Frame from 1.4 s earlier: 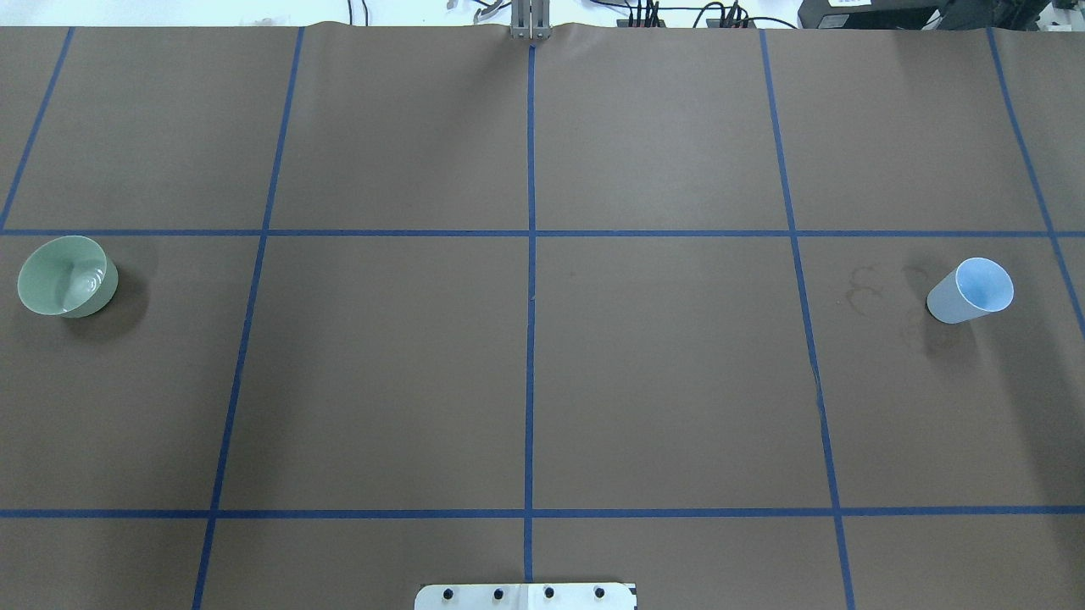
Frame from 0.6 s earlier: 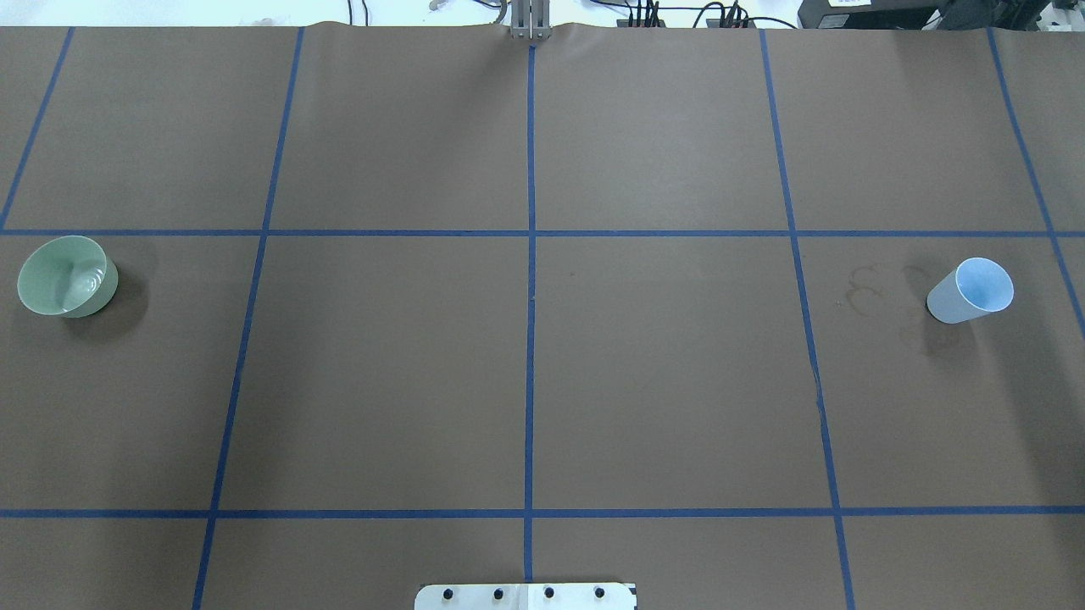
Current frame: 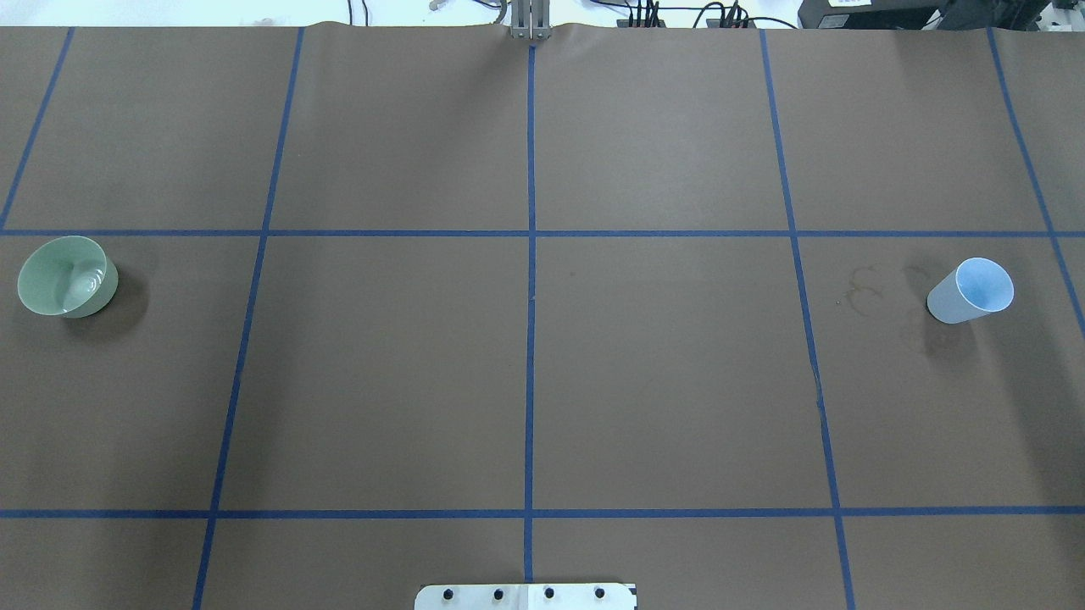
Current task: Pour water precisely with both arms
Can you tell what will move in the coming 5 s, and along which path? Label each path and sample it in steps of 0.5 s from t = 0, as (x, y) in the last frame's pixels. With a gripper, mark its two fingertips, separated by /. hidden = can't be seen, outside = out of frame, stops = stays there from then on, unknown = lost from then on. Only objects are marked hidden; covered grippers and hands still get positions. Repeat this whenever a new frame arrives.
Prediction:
pale green bowl: (68, 278) (68, 278) (68, 278) (72, 278) (79, 278) (86, 278) (146, 241) (355, 256) (479, 288) (522, 300) (526, 299)
robot's left gripper: outside outside outside outside/(35, 279) outside/(54, 292) (39, 285)/(59, 286) (111, 246)/(113, 246) (312, 258)/(314, 257) (448, 305)/(450, 305) (486, 307)/(487, 307) (486, 307)/(488, 306)

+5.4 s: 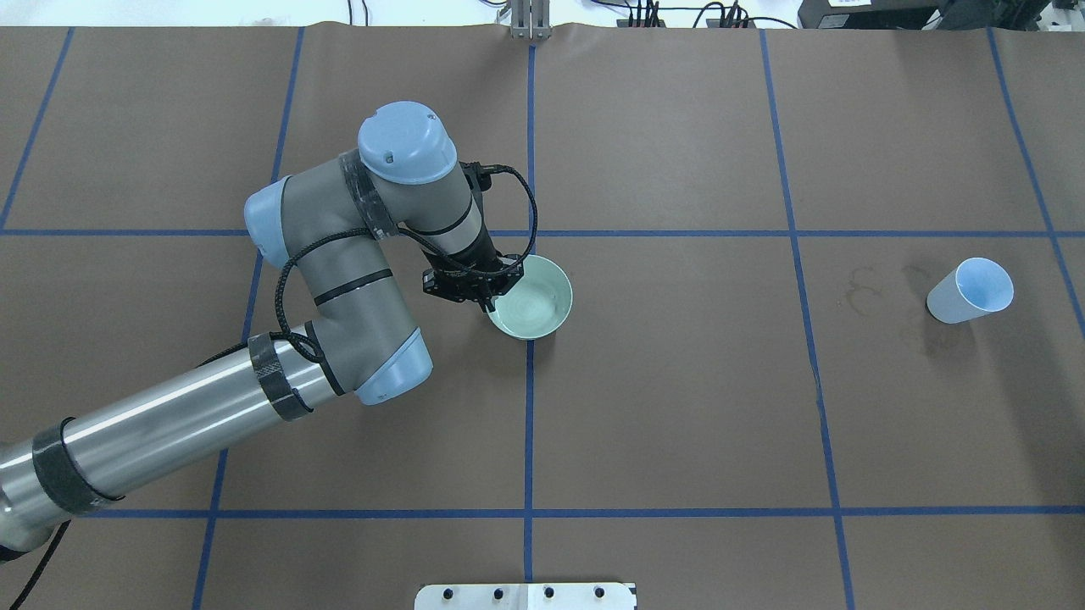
robot's left gripper: (489, 306)/(491, 305) (493, 304)/(495, 304) (481, 308)/(508, 304) (467, 286)/(524, 274) (448, 282)/(506, 268) (440, 284)/(498, 271) (440, 284)/(496, 271) stops
robot's right gripper: outside outside outside outside outside (1071, 335)/outside (1021, 337)/(1057, 299) (983, 325)/(1019, 288) (960, 324)/(998, 291) (950, 315)/(989, 283) (949, 310)/(989, 278)

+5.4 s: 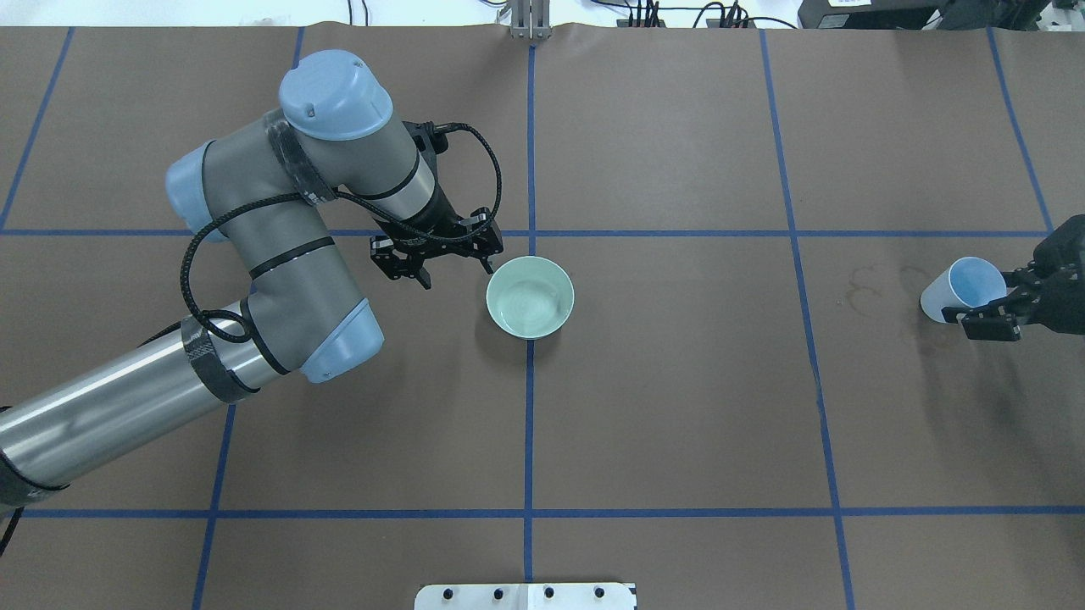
light blue cup: (963, 290) (963, 290) (963, 290) (961, 288) (951, 280) (909, 260) (817, 237) (715, 255) hidden hidden hidden
robot's left gripper: (432, 282)/(488, 268) (431, 282)/(488, 268) (431, 282)/(488, 268) (431, 281)/(488, 268) (432, 281)/(489, 268) (426, 272)/(483, 258) (360, 268)/(417, 256) (269, 263)/(325, 256) (220, 267)/(276, 263) (207, 267)/(263, 262) (203, 265)/(259, 260)
robot's right gripper: (944, 313)/(984, 280) (943, 318)/(980, 285) (937, 313)/(975, 280) (935, 307)/(972, 275) (929, 299)/(957, 273) (889, 271)/(919, 246) (785, 250)/(818, 226) (676, 271)/(713, 244) (619, 292)/(659, 262) (582, 312)/(616, 276) (570, 305)/(597, 263)

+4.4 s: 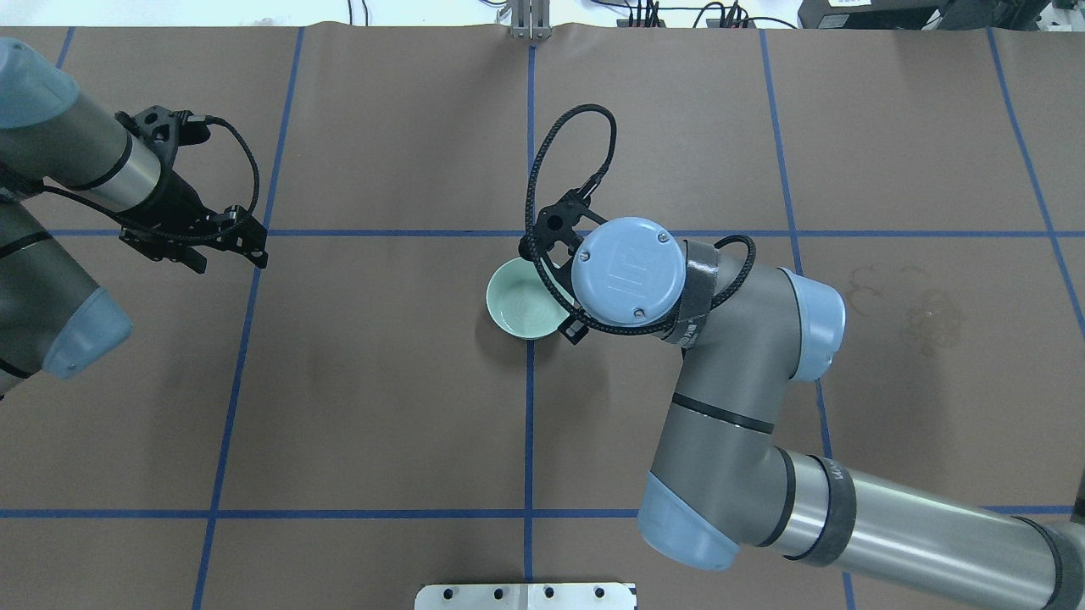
light blue cup: hidden hidden hidden (597, 268) (595, 261) (593, 250) (592, 240) (582, 236) (603, 226) (720, 222) (864, 241)
robot's left gripper: (208, 267)/(264, 263) (204, 264)/(260, 260) (194, 268)/(251, 264) (189, 272)/(246, 267) (187, 274)/(244, 269) (178, 281)/(235, 277) stops
robot's right gripper: (588, 313)/(623, 277) (569, 306)/(597, 264) (581, 298)/(598, 251) (587, 293)/(590, 243) (597, 287)/(588, 238) (600, 272)/(579, 226) (609, 262)/(581, 221) (599, 258)/(569, 217) (587, 252)/(577, 202) (695, 248)/(725, 204) (875, 258)/(919, 230)

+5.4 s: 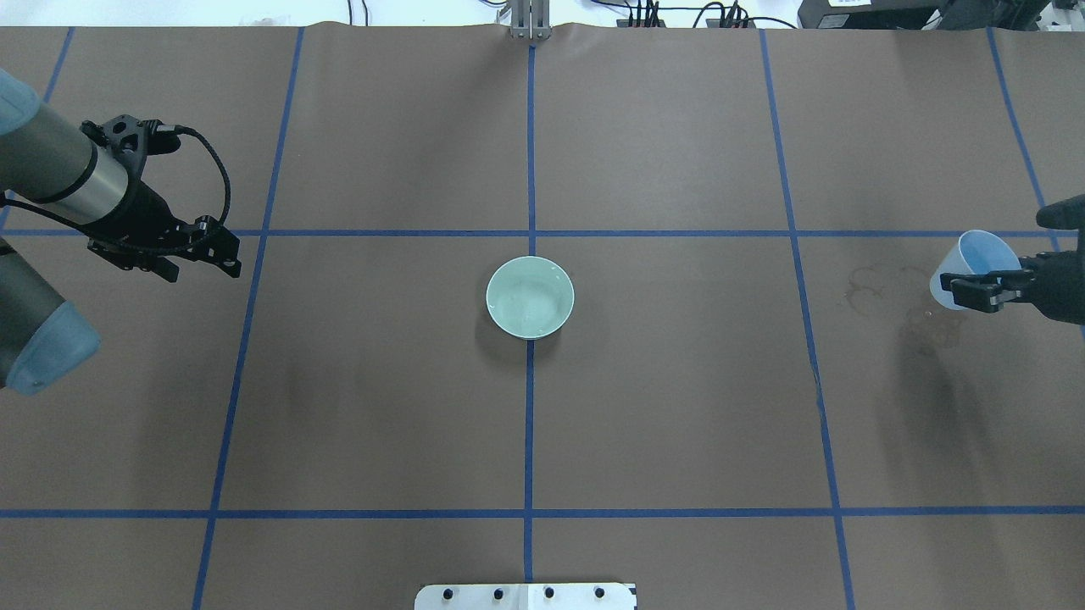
pale green bowl: (531, 298) (531, 298) (531, 298) (531, 298) (531, 298) (531, 298) (531, 298) (531, 298) (531, 298) (523, 298) (460, 295)
light blue cup: (975, 269) (987, 277) (977, 291) (972, 306) (970, 312) stops
robot's left gripper: (180, 276)/(238, 272) (181, 276)/(238, 272) (181, 275)/(238, 271) (180, 276)/(238, 272) (179, 276)/(237, 272) (181, 276)/(239, 272) (224, 275)/(282, 266) (359, 294)/(416, 280) (446, 306)/(502, 293) (473, 313)/(523, 302) (491, 297)/(492, 297)
robot's right gripper: (943, 280)/(987, 265) (965, 279)/(1009, 271) (935, 305)/(977, 299) (943, 314)/(986, 307) (939, 320)/(981, 313) (940, 323)/(988, 316) (940, 327)/(999, 318) (948, 323)/(1006, 313) (978, 290)/(1035, 282) (1009, 259)/(1065, 254) (1039, 236)/outside

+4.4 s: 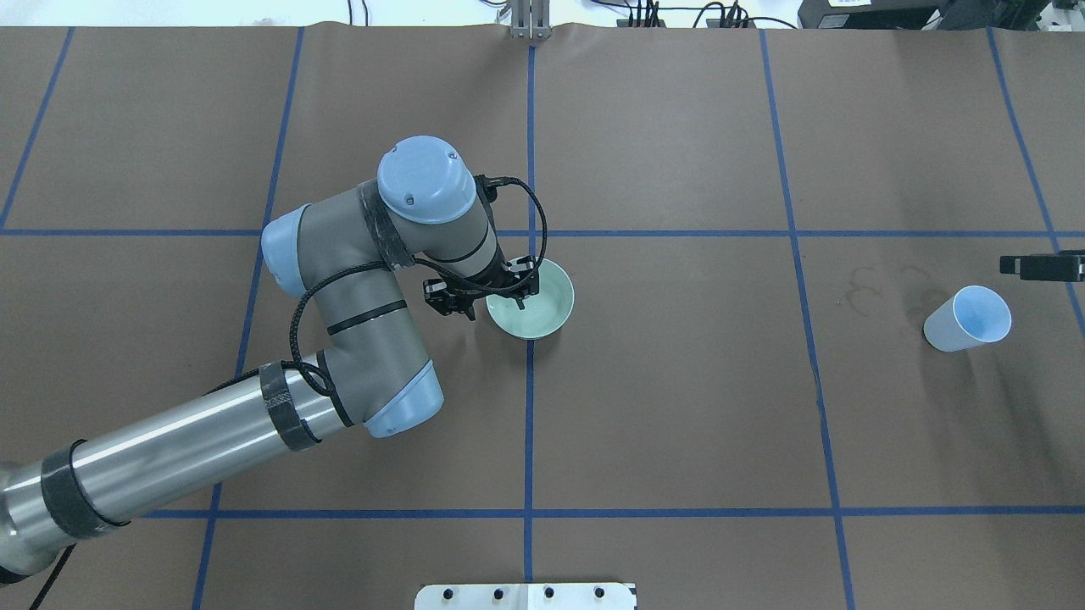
pale green bowl: (531, 298) (467, 295) (404, 292) (218, 317) (75, 340) (64, 339) stops
robot's left gripper: (471, 313)/(522, 302) (497, 302)/(498, 302) (329, 299)/(330, 299) (95, 323)/(96, 323) (38, 330)/(39, 330) outside/(13, 317) outside outside outside outside outside
robot's right gripper: (1005, 263)/(1061, 258) (1036, 236)/outside (1083, 240)/outside outside outside outside outside outside outside outside outside

